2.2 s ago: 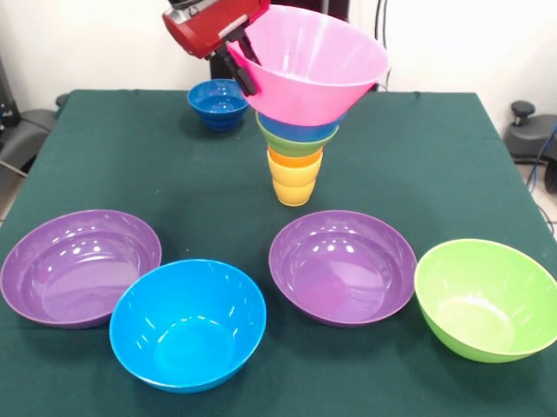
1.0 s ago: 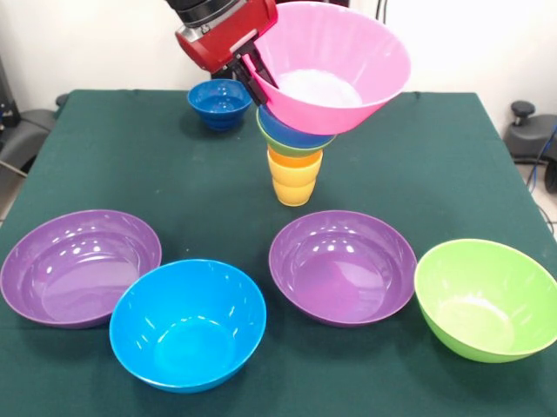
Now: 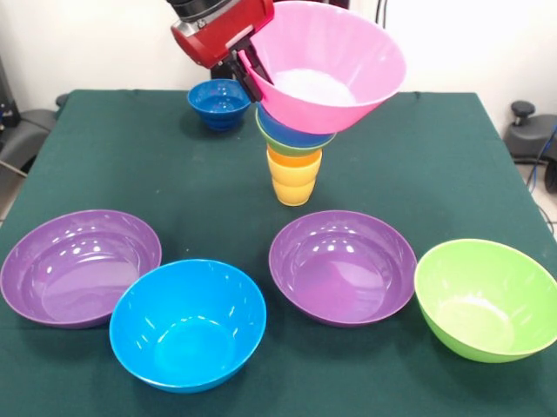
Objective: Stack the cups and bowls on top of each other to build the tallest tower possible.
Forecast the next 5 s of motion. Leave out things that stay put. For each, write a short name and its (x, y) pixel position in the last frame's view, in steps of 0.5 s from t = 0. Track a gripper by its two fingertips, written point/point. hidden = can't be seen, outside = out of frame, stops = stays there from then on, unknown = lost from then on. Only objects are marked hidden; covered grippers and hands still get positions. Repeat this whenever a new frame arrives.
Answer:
large pink bowl: (321, 66) (319, 65) (327, 68) (333, 71) (331, 70) (317, 64) (315, 64) (297, 51) (296, 45) (299, 40) (305, 39)
gripper: (267, 93)/(267, 93) (265, 92)/(265, 92) (279, 80)/(252, 102) (279, 79)/(252, 101) (279, 79)/(252, 101) (265, 90)/(265, 90) (263, 89)/(263, 89) (253, 71)/(253, 71) (249, 63)/(249, 63) (256, 59)/(256, 59) (265, 57)/(265, 57)

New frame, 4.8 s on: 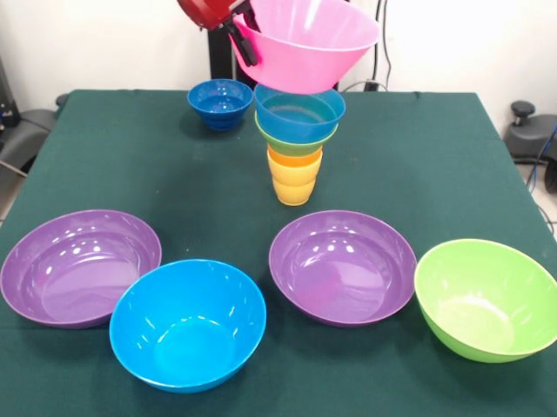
large pink bowl: (302, 38) (309, 40) (319, 49) (329, 53) (336, 55) (341, 58) (348, 64) (346, 61) (330, 51) (320, 44) (318, 42)
gripper: (262, 58)/(262, 58) (269, 59)/(269, 59) (280, 71)/(280, 71) (287, 78)/(287, 78) (294, 82)/(294, 82) (295, 90)/(295, 90) (295, 98)/(295, 98) (303, 94)/(303, 94) (294, 77)/(294, 77) (284, 63)/(284, 63) (279, 60)/(279, 60)

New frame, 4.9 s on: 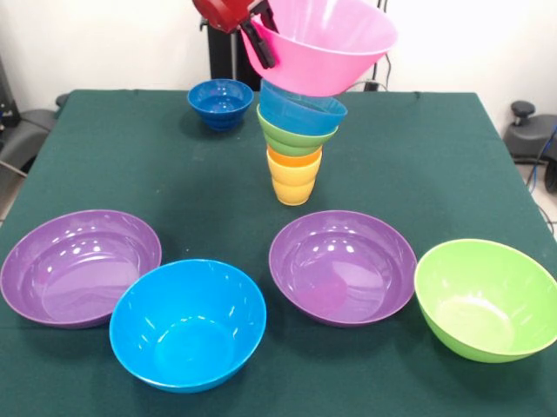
large pink bowl: (317, 41) (321, 47) (324, 53) (324, 56) (323, 57) (321, 59) (312, 52) (314, 47) (334, 51) (350, 57) (352, 63)
gripper: (279, 59)/(279, 59) (284, 68)/(284, 68) (289, 79)/(289, 79) (289, 85)/(289, 85) (288, 87)/(288, 87) (282, 87)/(282, 87) (270, 71)/(270, 71) (274, 62)/(274, 62) (297, 70)/(297, 70) (316, 81)/(316, 81) (318, 90)/(318, 90)

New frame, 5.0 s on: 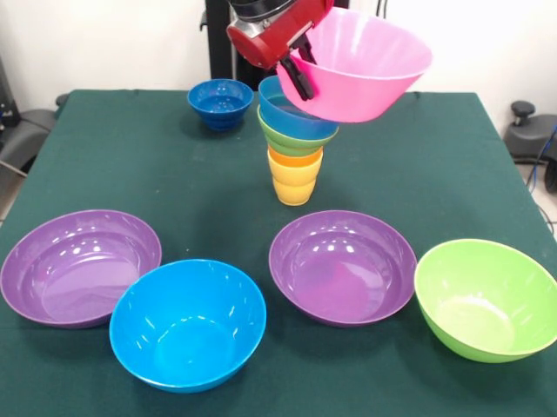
large pink bowl: (352, 63) (349, 71) (347, 80) (339, 82) (330, 81) (307, 70) (299, 56) (304, 52) (308, 50) (311, 50) (316, 52)
gripper: (318, 90)/(318, 90) (315, 98)/(315, 98) (310, 109)/(310, 109) (297, 112)/(297, 112) (284, 111)/(284, 111) (261, 96)/(261, 96) (257, 80)/(257, 80) (266, 73)/(266, 73) (270, 72)/(270, 72) (271, 72)/(271, 72) (282, 72)/(282, 72)

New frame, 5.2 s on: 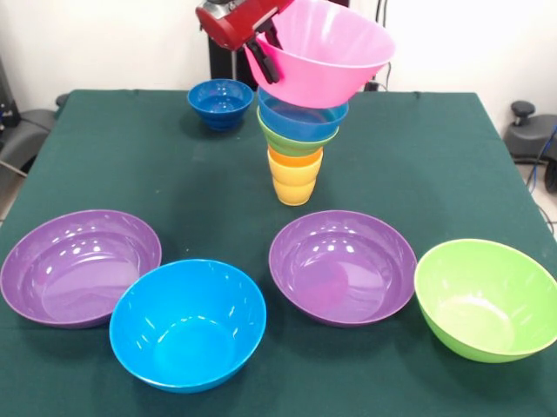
large pink bowl: (318, 52) (323, 56) (326, 59) (327, 61) (330, 65) (337, 70) (351, 90) (359, 105) (350, 152) (337, 232) (338, 252)
gripper: (284, 75)/(284, 75) (289, 80)/(289, 80) (291, 86)/(291, 86) (290, 87)/(290, 87) (296, 81)/(274, 100) (299, 82)/(272, 105) (298, 84)/(270, 106) (279, 87)/(279, 87) (282, 84)/(282, 84) (301, 66)/(301, 66) (314, 50)/(314, 50)

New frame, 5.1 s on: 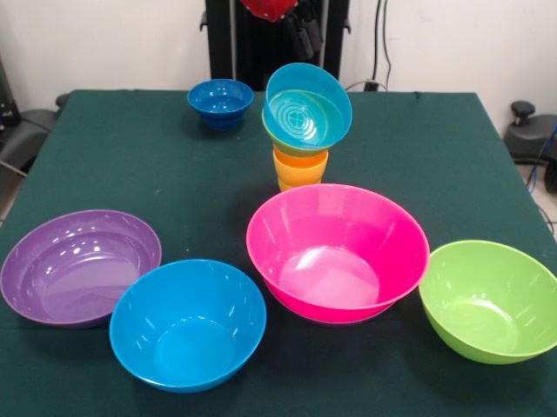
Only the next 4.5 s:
gripper: (315, 50)/(315, 50) (333, 48)/(333, 48) (333, 48)/(333, 48) (333, 48)/(333, 48) (330, 55)/(330, 55) (327, 63)/(327, 63) (323, 66)/(323, 66) (315, 78)/(315, 78) (297, 86)/(297, 86) (281, 91)/(281, 91)

